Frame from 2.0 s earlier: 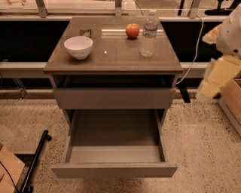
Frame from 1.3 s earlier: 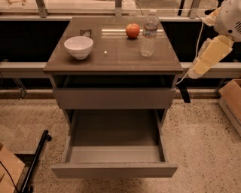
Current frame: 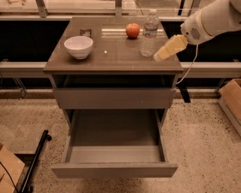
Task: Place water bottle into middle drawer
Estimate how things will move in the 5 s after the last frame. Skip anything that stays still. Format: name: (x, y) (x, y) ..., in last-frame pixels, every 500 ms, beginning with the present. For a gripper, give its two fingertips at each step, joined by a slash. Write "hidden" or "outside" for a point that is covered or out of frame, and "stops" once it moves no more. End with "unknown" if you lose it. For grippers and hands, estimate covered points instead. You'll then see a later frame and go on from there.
clear plastic water bottle: (149, 34) (149, 34) (149, 34) (150, 34) (149, 34) (148, 33) (146, 32) (150, 31) (154, 31) (156, 32) (154, 46)
robot gripper with yellow fingers: (156, 58)/(181, 26) (150, 54)/(174, 29) (148, 53)/(171, 30) (145, 53)/(166, 30) (136, 51)/(156, 30) (132, 48)/(147, 31) (136, 44)/(142, 34) (141, 43)/(146, 37) (145, 44)/(150, 37) (147, 47)/(152, 40) (146, 62)/(150, 55)

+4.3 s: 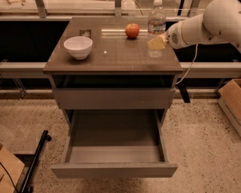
clear plastic water bottle: (156, 30) (154, 40) (153, 59) (149, 63) (145, 74) (142, 91) (140, 111) (138, 114) (133, 120) (128, 124) (125, 125)
robot gripper with yellow fingers: (148, 44)/(152, 38) (146, 56)/(151, 48) (145, 75)/(149, 67) (143, 79)/(146, 71) (139, 89)/(143, 81) (135, 105)/(140, 96) (132, 123)/(137, 115) (130, 126)/(135, 118) (126, 131)/(130, 123) (122, 134)/(126, 127) (119, 135)/(123, 128)

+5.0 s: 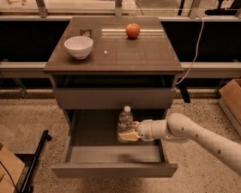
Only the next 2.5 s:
clear plastic water bottle: (125, 125) (117, 129) (111, 133) (108, 135) (106, 136) (104, 137)
robot gripper with yellow fingers: (119, 135)/(123, 128) (112, 139)/(116, 131) (107, 142)/(111, 134) (103, 144)/(107, 136) (102, 145)/(106, 137) (101, 146)/(104, 138)

